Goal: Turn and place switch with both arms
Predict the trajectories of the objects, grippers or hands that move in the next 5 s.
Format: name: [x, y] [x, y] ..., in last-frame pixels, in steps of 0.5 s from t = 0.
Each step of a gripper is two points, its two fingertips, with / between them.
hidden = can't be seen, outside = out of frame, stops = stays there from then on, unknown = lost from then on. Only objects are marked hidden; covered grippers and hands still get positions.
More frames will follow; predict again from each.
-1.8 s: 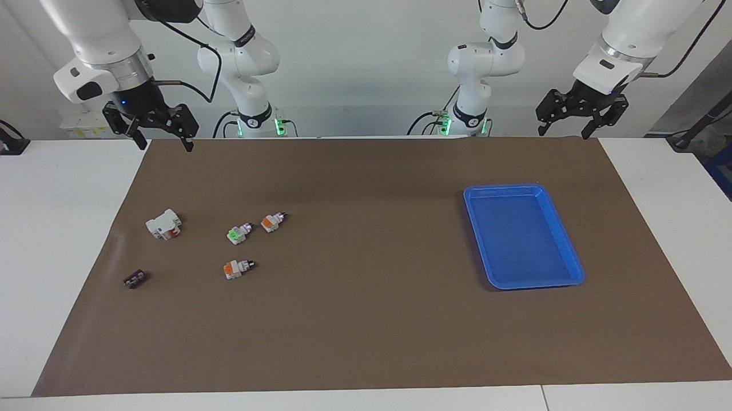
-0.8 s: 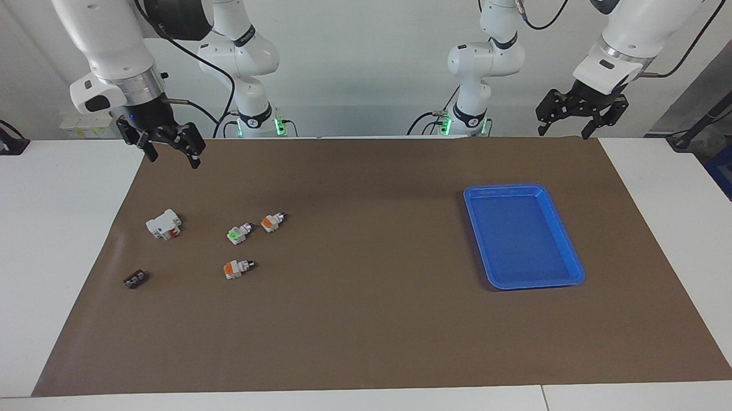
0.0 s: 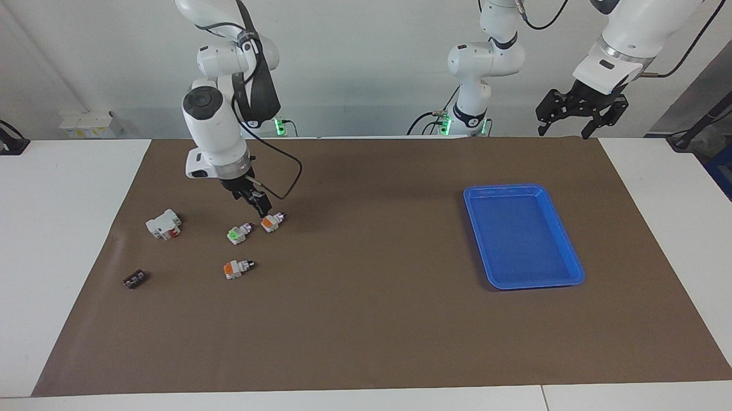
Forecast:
orange and white rotary switch: [273, 221] [273, 221] [274, 221] [278, 216] [309, 200] [368, 168] [399, 154] [419, 152] stops
robot's left gripper: [544, 132]/[584, 135] [544, 132]/[584, 135] [543, 132]/[584, 135] [535, 132]/[575, 137] [525, 125]/[563, 134] [497, 126]/[528, 137] [461, 125]/[484, 134] [417, 122]/[434, 131] [431, 137]/[436, 141] [430, 127]/[448, 146] [431, 130]/[447, 148]
robot's right gripper: [239, 198]/[263, 214] [265, 203]/[281, 222] [265, 212]/[278, 230] [274, 216]/[281, 224] [306, 200]/[311, 210] [369, 164]/[373, 176] [406, 151]/[407, 164] [419, 150]/[420, 162] stops

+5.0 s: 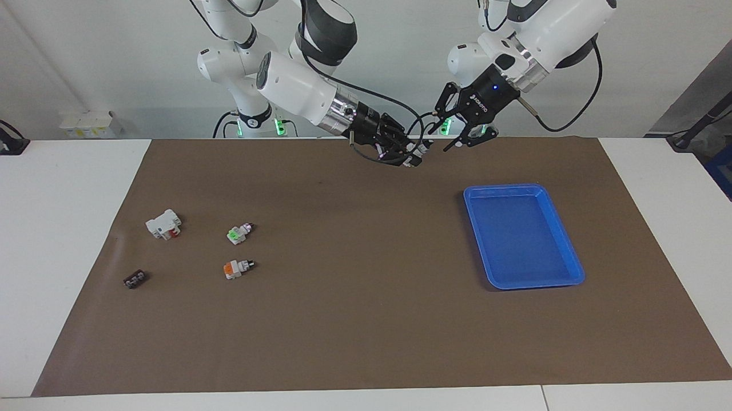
robot's left gripper: [431, 132]/[446, 149] [431, 139]/[443, 153] [426, 133]/[437, 147] [423, 133]/[433, 145] [422, 134]/[431, 146] [426, 140]/[429, 144] [426, 140]/[429, 143] [425, 140]/[429, 142] [422, 139]/[425, 140] [419, 139]/[421, 139] [418, 140]/[419, 139]

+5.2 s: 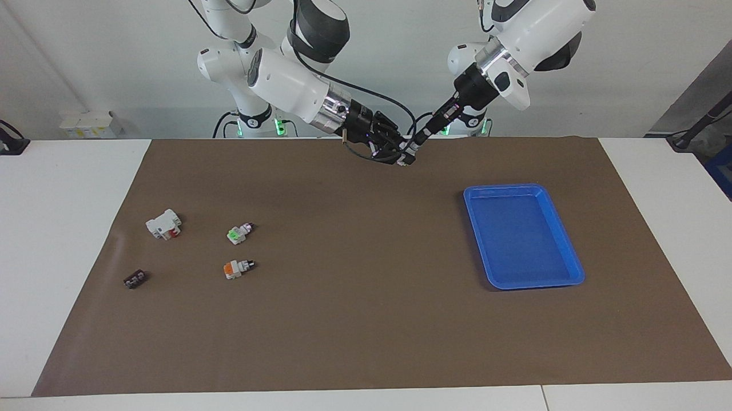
orange and white rotary switch: [408, 152] [408, 153] [408, 153] [408, 153] [408, 154] [414, 158] [448, 170] [478, 184] [498, 204] [504, 226] [493, 218]
robot's left gripper: [418, 140]/[419, 138] [418, 141]/[418, 139] [419, 142]/[419, 139] [419, 142]/[419, 139] [419, 142]/[419, 140] [426, 146]/[425, 144] [452, 161]/[452, 159] [489, 172]/[490, 171] [505, 195]/[507, 194] [513, 219]/[515, 218] [500, 209]/[511, 205]
robot's right gripper: [412, 148]/[413, 160] [412, 149]/[413, 161] [412, 149]/[413, 161] [412, 150]/[414, 161] [411, 145]/[415, 163] [385, 132]/[393, 155] [339, 147]/[354, 161] [264, 176]/[292, 183] [193, 176]/[230, 179] [166, 147]/[207, 149] [163, 139]/[205, 142]

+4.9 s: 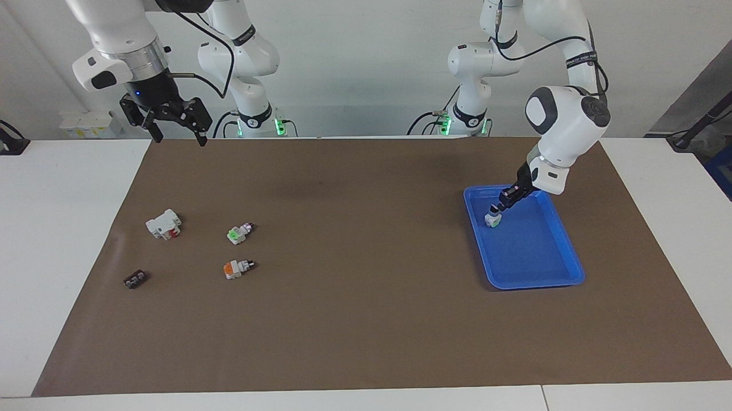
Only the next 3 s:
robot's left gripper: [502, 210]/[508, 207] [504, 205]/[532, 202] [526, 171]/[563, 175] [549, 138]/[592, 142] [548, 128]/[589, 132] stops

